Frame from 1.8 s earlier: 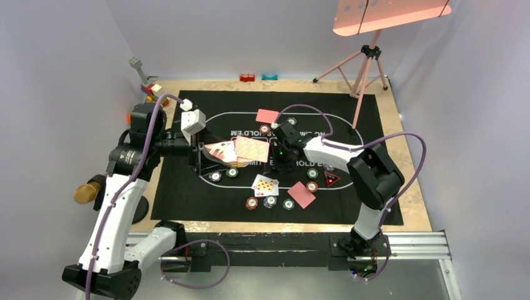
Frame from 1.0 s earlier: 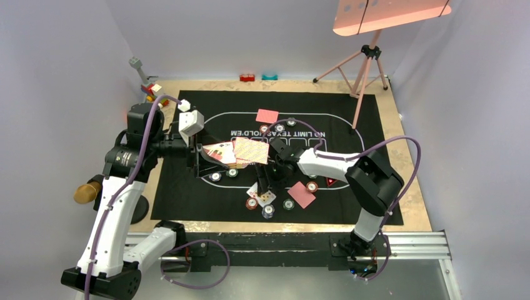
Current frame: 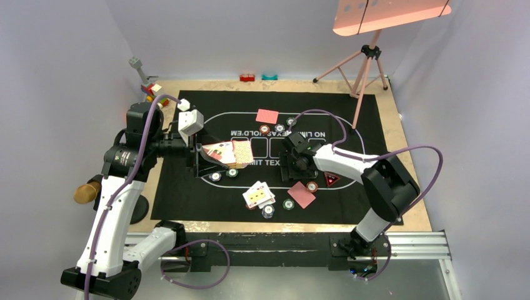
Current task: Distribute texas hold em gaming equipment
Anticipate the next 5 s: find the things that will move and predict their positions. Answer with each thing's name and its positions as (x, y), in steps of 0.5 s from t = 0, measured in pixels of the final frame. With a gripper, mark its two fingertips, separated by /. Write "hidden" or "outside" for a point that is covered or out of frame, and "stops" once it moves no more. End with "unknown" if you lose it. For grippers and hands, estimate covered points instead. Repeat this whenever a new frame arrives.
green poker chip stack: (288, 204) (286, 209) (284, 214) stops
red-backed playing card: (301, 195) (298, 203) (295, 209) stops
right gripper: (284, 181)/(282, 167) (284, 195)/(281, 181) (281, 201)/(276, 186) (276, 165)/(275, 154) (264, 147)/(267, 140) (241, 146)/(244, 141) (228, 146)/(231, 141) (226, 151)/(228, 146) (226, 155)/(228, 150) (228, 155)/(230, 150) (232, 154)/(235, 149)

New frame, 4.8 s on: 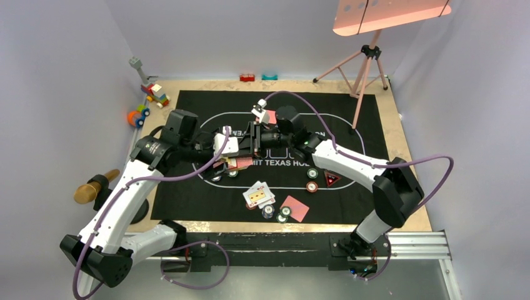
red-backed playing card: (239, 161) (241, 161) (244, 159) (253, 156) (258, 153) (267, 149) (295, 145) (324, 163) (319, 162) stops
right gripper: (229, 155)/(231, 150) (237, 153)/(240, 148) (238, 157)/(240, 154) (250, 154)/(251, 152) (258, 151)/(259, 150) (268, 148)/(269, 146) (297, 143)/(298, 141) (328, 164)/(327, 161) (333, 171)/(330, 164) (324, 155)/(318, 148) (266, 148)/(268, 140)

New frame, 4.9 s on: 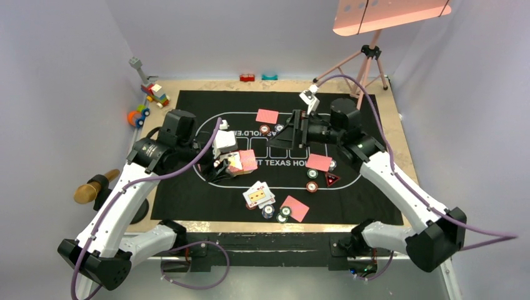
red-backed playing card: (244, 161) (244, 161) (244, 161) (246, 161) (251, 160) (258, 157) (264, 150) (265, 129) (233, 126) hidden (208, 164)
right gripper: (269, 146)/(271, 138) (242, 160)/(244, 154) (239, 160)/(240, 156) (243, 162)/(244, 159) (249, 160)/(250, 158) (260, 155)/(261, 153) (268, 147)/(269, 145) (269, 128)/(270, 126) (233, 136)/(231, 135) (223, 150)/(220, 147) (226, 138)/(219, 129)

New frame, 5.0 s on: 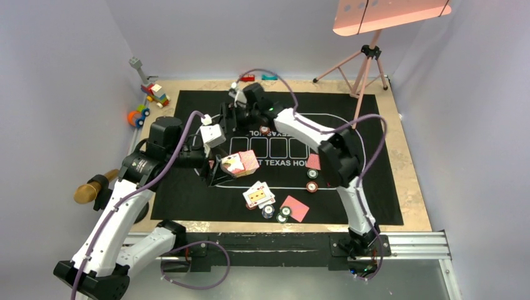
red-backed playing card: (246, 162) (246, 161) (245, 160) (245, 159) (247, 159) (251, 158) (260, 152) (266, 135) (264, 109) (266, 112) (263, 114)
right gripper: (226, 137)/(219, 127) (255, 125)/(256, 118) (249, 153)/(250, 148) (242, 159)/(243, 156) (246, 160)/(247, 157) (253, 158)/(254, 157) (264, 151)/(264, 150) (270, 135)/(271, 133) (266, 108)/(267, 107) (268, 110)/(267, 108) (273, 110)/(267, 103)

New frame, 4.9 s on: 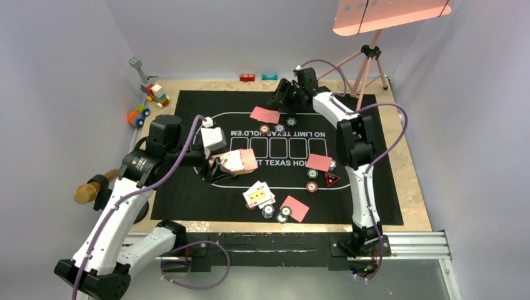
red-backed playing card: (243, 160) (244, 162) (246, 154) (247, 153) (249, 155) (253, 155) (262, 154) (276, 151) (304, 145) (322, 158) (324, 162)
right gripper: (274, 109)/(267, 102) (263, 121)/(266, 114) (253, 152)/(255, 147) (247, 155)/(248, 152) (250, 156)/(251, 154) (257, 155)/(257, 154) (267, 152)/(268, 150) (283, 148)/(284, 147) (311, 143)/(312, 141) (327, 156)/(327, 154) (334, 165)/(333, 161)

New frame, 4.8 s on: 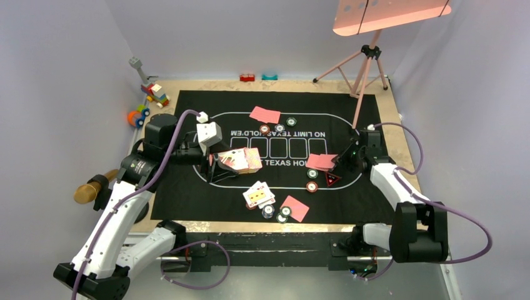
left gripper: (238, 174)/(232, 150) (239, 173)/(232, 149) (240, 172)/(233, 148) (241, 170)/(233, 146) (240, 170)/(233, 146) (238, 172)/(232, 148) (234, 176)/(229, 152) (233, 181)/(228, 155) stops
right gripper: (333, 162)/(332, 160) (338, 170)/(334, 162) (298, 165)/(297, 158) (258, 159)/(260, 154) (248, 157)/(249, 153) (240, 156)/(241, 153) (238, 158)/(239, 155) (236, 160)/(237, 157) stops

